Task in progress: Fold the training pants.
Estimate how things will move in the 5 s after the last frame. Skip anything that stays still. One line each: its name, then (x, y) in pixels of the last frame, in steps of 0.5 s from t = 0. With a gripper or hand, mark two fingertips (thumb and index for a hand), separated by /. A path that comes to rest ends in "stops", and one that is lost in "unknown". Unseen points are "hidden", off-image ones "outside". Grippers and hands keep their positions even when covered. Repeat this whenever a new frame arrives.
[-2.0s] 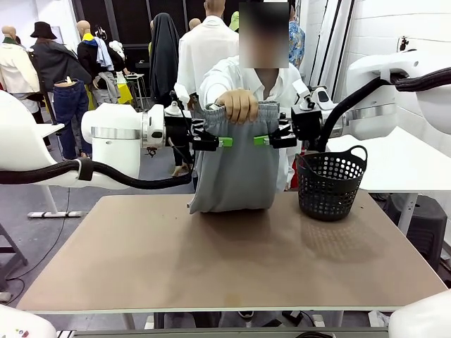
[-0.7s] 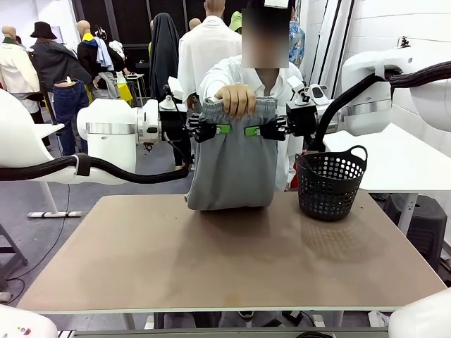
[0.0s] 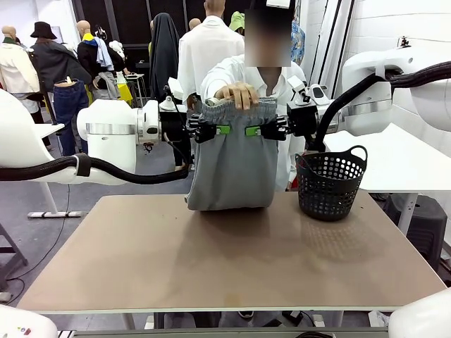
hand on the left: (249, 101)/(256, 106) (245, 88)/(238, 80) (228, 137)/(221, 141) (215, 174)/(210, 185) (209, 180)/(206, 190) (207, 179)/(205, 189) (207, 168)/(205, 179) (207, 156)/(205, 166) (207, 146)/(205, 156) (207, 141)/(205, 151) (207, 135)/(205, 144)
hand on the right: (288, 184)/(290, 189) (289, 186)/(293, 190) (284, 187)/(287, 191) outside (268, 182)/(270, 192) (267, 180)/(269, 190) (267, 169)/(269, 179) (267, 157)/(269, 166) (268, 147)/(269, 156) (269, 141)/(270, 150) (270, 135)/(272, 144)

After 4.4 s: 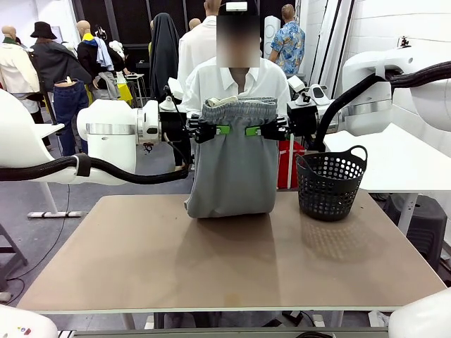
grey training pants: (233, 159) (233, 160) (234, 161) (234, 162) (234, 163) (234, 165) (234, 167) (235, 169) stops
hand on the left: (207, 142)/(205, 152) (207, 137)/(205, 146) (207, 131)/(205, 139) (207, 125)/(205, 132) (209, 106)/(205, 112) (208, 97)/(206, 102) (218, 93)/(214, 95) (235, 91)/(226, 90) (249, 90)/(236, 86) (250, 102)/(240, 114) (247, 106)/(244, 118)
hand on the right: (268, 142)/(270, 151) (270, 137)/(272, 145) (271, 131)/(273, 139) (273, 125)/(275, 132) (273, 106)/(278, 113) (270, 97)/(272, 103) (266, 94)/(268, 101) (261, 95)/(266, 106) stops

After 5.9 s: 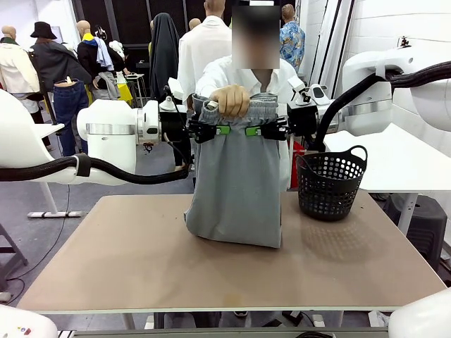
left gripper: (230, 130)/(228, 127) (230, 130)/(228, 127) (230, 130)/(228, 127) (230, 130)/(228, 126) (228, 131)/(226, 124) (226, 131)/(223, 121) (224, 131)/(220, 118) (220, 132)/(217, 116) (213, 132)/(211, 117) (209, 131)/(208, 116) (206, 130)/(206, 115)
right gripper: (245, 132)/(247, 128) (245, 132)/(247, 128) (245, 132)/(247, 128) (246, 132)/(247, 128) (248, 133)/(248, 126) (250, 134)/(251, 123) (253, 135)/(254, 121) (258, 135)/(258, 119) (266, 135)/(264, 120) (270, 133)/(267, 118) (273, 130)/(270, 116)

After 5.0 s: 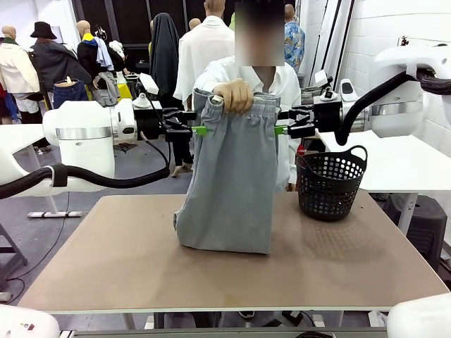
left gripper: (206, 130)/(206, 115) (206, 132)/(207, 117) (207, 134)/(208, 119) (207, 135)/(209, 121) (207, 135)/(209, 121) (207, 135)/(208, 121) (207, 135)/(208, 120) (208, 135)/(210, 121) (210, 137)/(211, 123) (213, 139)/(214, 125) (216, 142)/(216, 127)
right gripper: (273, 130)/(270, 116) (276, 131)/(272, 117) (278, 131)/(274, 118) (279, 133)/(276, 120) (275, 137)/(273, 123) (269, 138)/(269, 125) (267, 138)/(268, 125) (267, 139)/(270, 125) (266, 144)/(268, 130) stops
hand on the left: (249, 101)/(245, 113) (251, 101)/(247, 112) (253, 101)/(248, 113) (253, 102)/(248, 114) (253, 103)/(248, 114) (254, 104)/(248, 115) (254, 104)/(249, 115) (255, 105)/(250, 116) (255, 107)/(251, 119) stops

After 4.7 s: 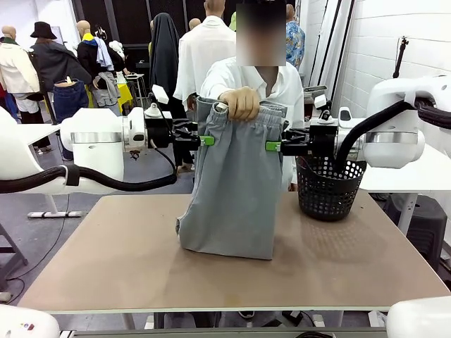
left gripper: (214, 141)/(215, 126) (217, 142)/(217, 127) (220, 142)/(219, 128) (223, 144)/(221, 129) (227, 144)/(224, 129) (230, 144)/(226, 130) (237, 143)/(233, 132) (238, 135)/(236, 130) (238, 132)/(236, 128) (234, 128)/(232, 125) (232, 130)/(230, 127)
right gripper: (266, 146)/(268, 132) (266, 144)/(269, 131) (266, 146)/(269, 132) (262, 145)/(266, 131) (259, 145)/(263, 130) (257, 143)/(261, 130) (250, 139)/(253, 130) (245, 137)/(247, 132) (241, 134)/(243, 131) stops
hand on the left: (255, 108)/(251, 120) (256, 108)/(252, 119) (258, 107)/(253, 119) (258, 108)/(253, 119) (257, 108)/(252, 120) (257, 108)/(252, 120) (254, 107)/(249, 119) (252, 105)/(247, 117) (251, 104)/(245, 116) stops

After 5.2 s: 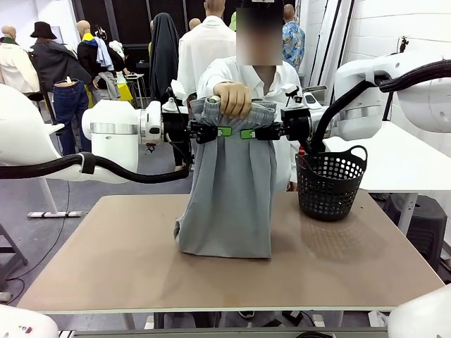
black perforated basket: (330, 184) (330, 184) (330, 184) (330, 184) (330, 184) (330, 184) (330, 184) (330, 184) (330, 184) (329, 174) (326, 161)
hand on the left: (247, 106)/(243, 118) (251, 102)/(253, 112) (259, 93)/(268, 92) (255, 103)/(262, 106) outside outside outside outside outside outside outside
hand on the right: (287, 187)/(292, 191) (290, 187)/(295, 191) (292, 187)/(296, 191) (293, 187)/(297, 191) (294, 188)/(297, 192) outside outside (301, 167)/(307, 172) (319, 153)/(327, 155) (321, 144)/(330, 145) (320, 135)/(329, 137)

